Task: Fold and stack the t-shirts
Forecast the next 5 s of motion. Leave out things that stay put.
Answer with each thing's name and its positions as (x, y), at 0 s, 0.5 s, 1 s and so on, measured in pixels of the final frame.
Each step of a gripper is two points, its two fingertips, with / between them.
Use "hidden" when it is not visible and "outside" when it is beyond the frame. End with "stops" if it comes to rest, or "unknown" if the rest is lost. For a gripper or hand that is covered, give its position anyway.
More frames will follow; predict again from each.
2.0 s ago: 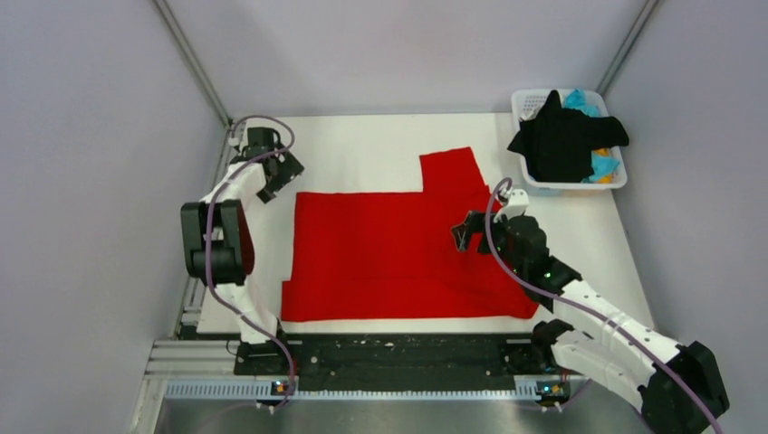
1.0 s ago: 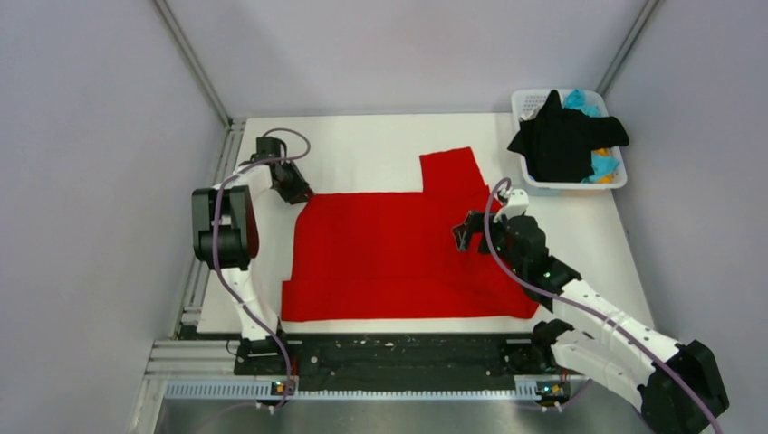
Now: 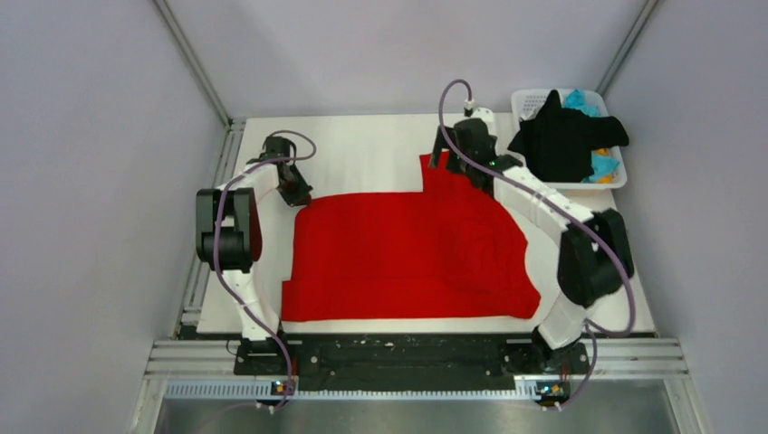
red t-shirt: (414, 249) (414, 249) (414, 250) (414, 252) (412, 257) (410, 268) (410, 272) stops
robot's left gripper: (309, 202)/(309, 202) (309, 203)/(309, 203) (307, 204)/(307, 204) (307, 197)/(307, 197) (310, 219)/(310, 219) (308, 227)/(308, 227) (302, 237)/(302, 237) (297, 260)/(303, 254) (291, 257)/(314, 235) (321, 263)/(345, 244) (296, 277)/(322, 255)
robot's right gripper: (436, 157)/(468, 163) (433, 150)/(461, 152) (447, 156)/(452, 156) (449, 160)/(449, 160) (452, 182)/(452, 182) (466, 213)/(466, 213) (470, 240)/(470, 240) (470, 257)/(473, 257) (465, 256)/(489, 254) (445, 247)/(470, 247) (450, 243)/(476, 242)

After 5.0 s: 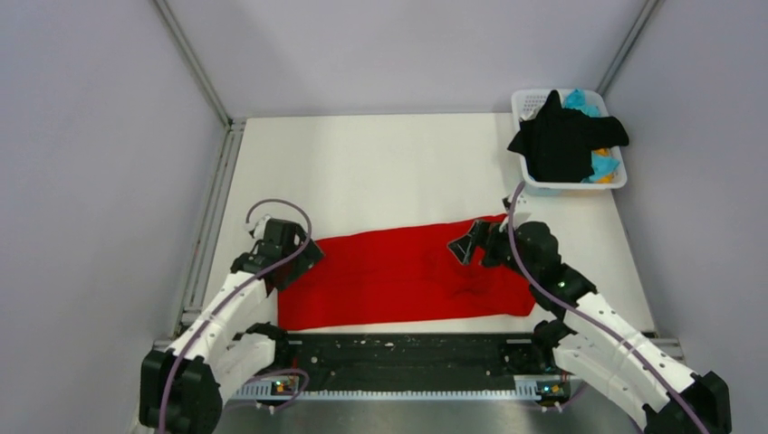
red t-shirt: (407, 275) (407, 275) (407, 275) (407, 275) (402, 264) (394, 240) (397, 216) (400, 209) stops
robot's left gripper: (293, 277)/(319, 255) (282, 263)/(308, 240) (308, 250)/(333, 230) (320, 266)/(344, 247) (322, 264)/(346, 245) (343, 273)/(368, 256) (372, 270)/(396, 251) (370, 265)/(396, 248) (331, 288)/(362, 276) (342, 291)/(357, 288) (355, 292)/(355, 292)
robot's right gripper: (450, 243)/(476, 242) (445, 256)/(470, 257) (444, 303)/(466, 304) (449, 267)/(477, 274) (448, 244)/(474, 256) (425, 181)/(449, 192) (397, 137)/(415, 143) (397, 134)/(419, 134) (411, 177)/(442, 173) (417, 265)/(445, 261) (418, 294)/(440, 287)

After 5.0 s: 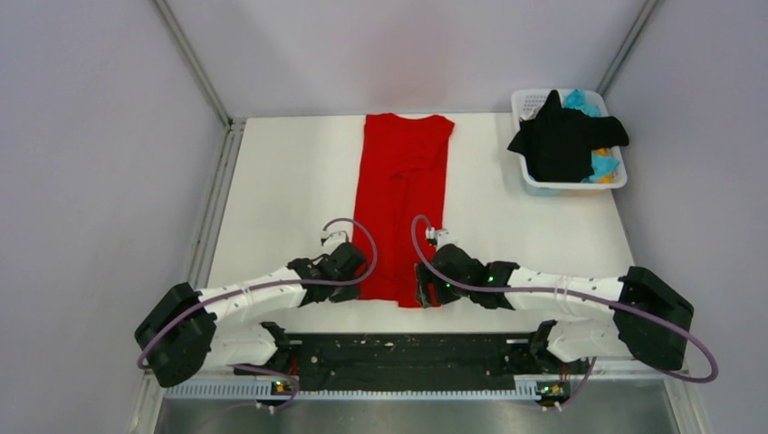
red t-shirt: (401, 210) (402, 213) (402, 226) (402, 227) (403, 207) (402, 198) (402, 193) stops
robot's left gripper: (355, 293)/(355, 293) (359, 299)/(359, 299) (354, 315)/(354, 315) (353, 308)/(353, 308) (363, 253)/(363, 253) (364, 209)/(364, 209) (362, 189)/(362, 189) (352, 183)/(372, 176) (336, 215)/(364, 203) (338, 246)/(359, 234) (353, 243)/(358, 240)
robot's right gripper: (418, 296)/(440, 289) (437, 304)/(439, 303) (447, 319)/(447, 319) (441, 309)/(441, 309) (435, 259)/(435, 259) (444, 224)/(444, 224) (443, 200)/(443, 200) (434, 186)/(447, 188) (434, 208)/(460, 211) (432, 232)/(455, 239) (434, 239)/(445, 243)

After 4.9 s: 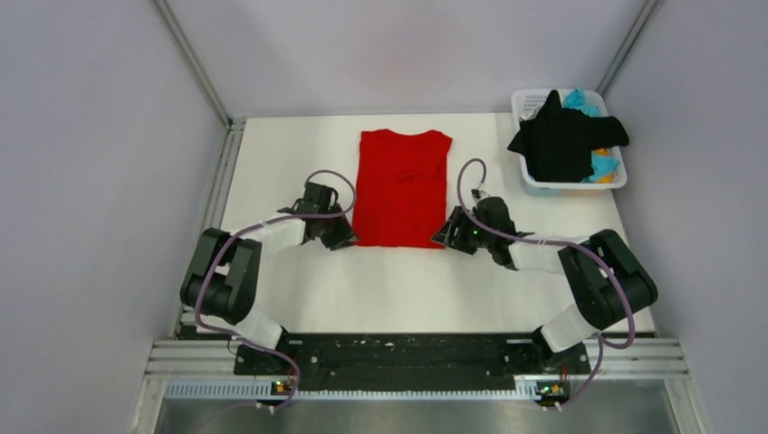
red t-shirt: (402, 191) (405, 199) (410, 212) (418, 235) (418, 246) (419, 241) (421, 220) (421, 217) (422, 209) stops
robot's left gripper: (351, 244)/(358, 239) (358, 241)/(358, 241) (358, 247)/(358, 247) (370, 294)/(370, 294) (368, 306)/(368, 306) (373, 284)/(373, 284) (366, 228)/(366, 228) (361, 193)/(361, 193) (370, 173)/(370, 173) (373, 173)/(379, 171) (362, 178)/(389, 170)
robot's right gripper: (434, 238)/(445, 243) (438, 241)/(444, 243) (442, 251)/(442, 251) (457, 299)/(457, 299) (462, 305)/(462, 305) (463, 280)/(463, 280) (479, 234)/(479, 234) (479, 198)/(479, 198) (479, 183)/(479, 183) (476, 182)/(479, 183) (459, 171)/(485, 183)

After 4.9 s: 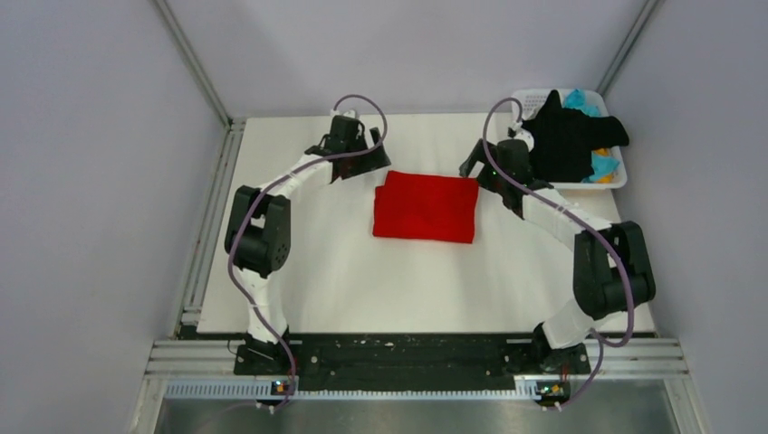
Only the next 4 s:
red t-shirt: (426, 207) (426, 207) (429, 207) (361, 180) (316, 162) (289, 154) (281, 153) stops
robot's left gripper: (361, 171)/(389, 163) (369, 204)/(392, 197) (394, 200)/(394, 200) (322, 175)/(322, 175) (279, 151)/(279, 151) (244, 141)/(245, 141) (244, 139)/(272, 128) (317, 172)/(346, 160) (318, 235)/(348, 226)
robot's right gripper: (463, 168)/(490, 180) (466, 205)/(491, 213) (481, 221)/(508, 229) (482, 231)/(511, 239) (487, 231)/(517, 240) (491, 233)/(520, 243) (489, 232)/(518, 241) stops

